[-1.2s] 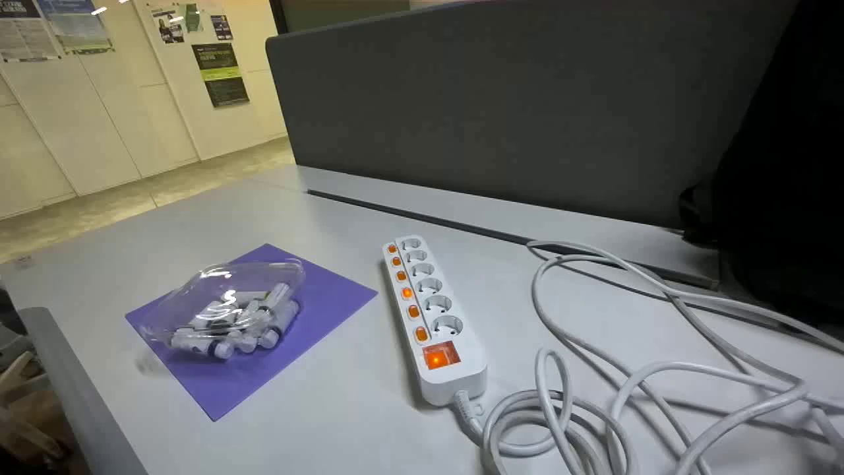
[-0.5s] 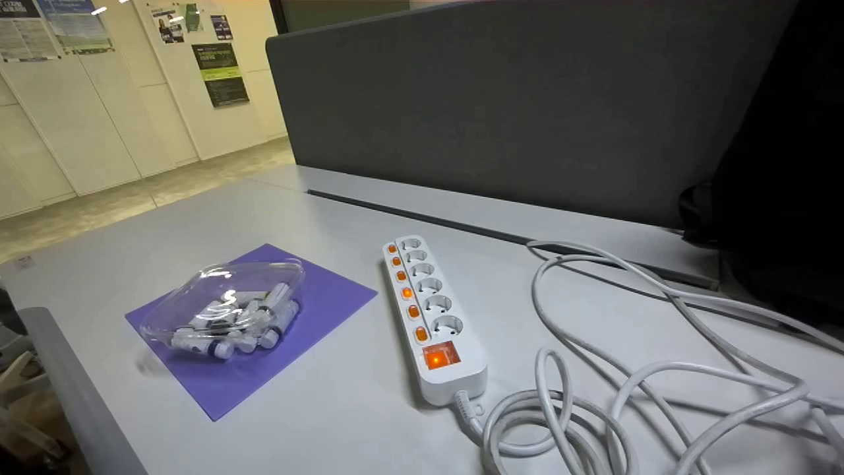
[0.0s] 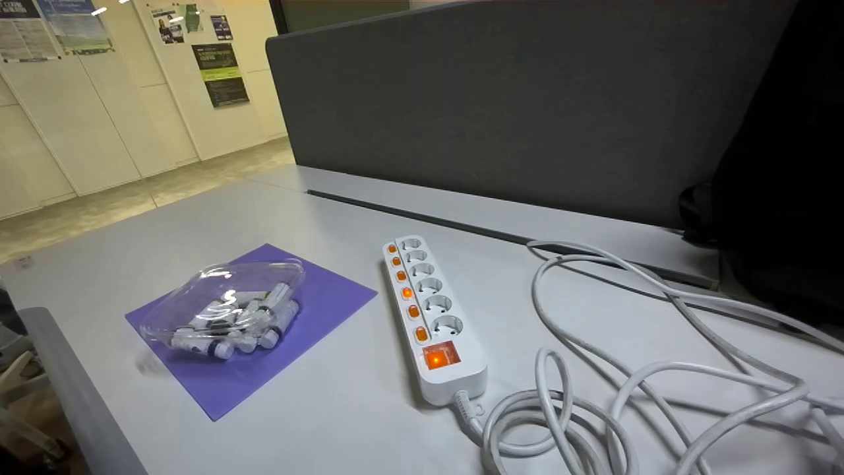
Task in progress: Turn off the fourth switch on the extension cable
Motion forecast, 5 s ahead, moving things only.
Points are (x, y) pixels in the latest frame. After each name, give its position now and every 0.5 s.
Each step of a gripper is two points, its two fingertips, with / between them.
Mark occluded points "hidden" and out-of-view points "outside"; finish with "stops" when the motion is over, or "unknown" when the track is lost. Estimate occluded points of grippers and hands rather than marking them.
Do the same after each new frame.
black robot gripper: outside outside (293, 121)/(266, 113) (335, 201)/(328, 197) (348, 211)/(343, 207) (389, 240)/(384, 236) (404, 263)/(399, 259) (411, 284)/(407, 280) (411, 288)/(407, 284) (407, 291)/(403, 287) (398, 295)/(395, 291)

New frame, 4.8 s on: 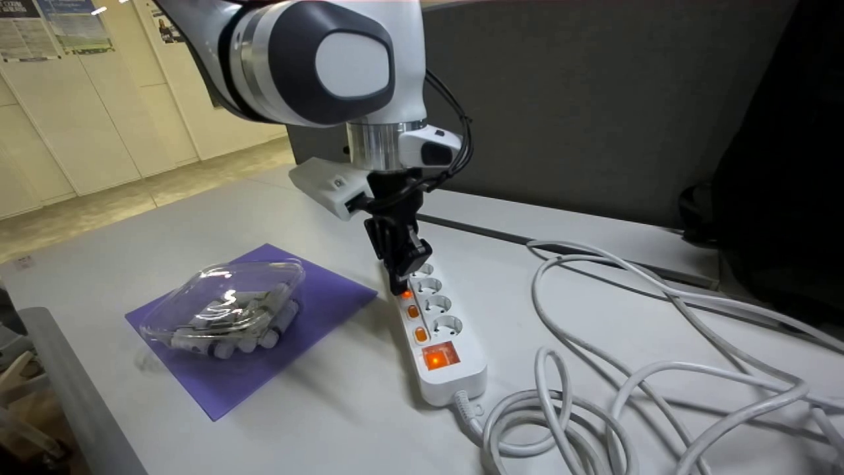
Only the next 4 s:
white power strip with orange switches: (433, 317) (431, 327) (430, 338) (437, 355) stops
black robot gripper: (400, 293)/(396, 289) (396, 299)/(393, 294) (393, 305)/(390, 300) (396, 316)/(393, 311) (401, 310)/(397, 305) (399, 314)/(395, 309) stops

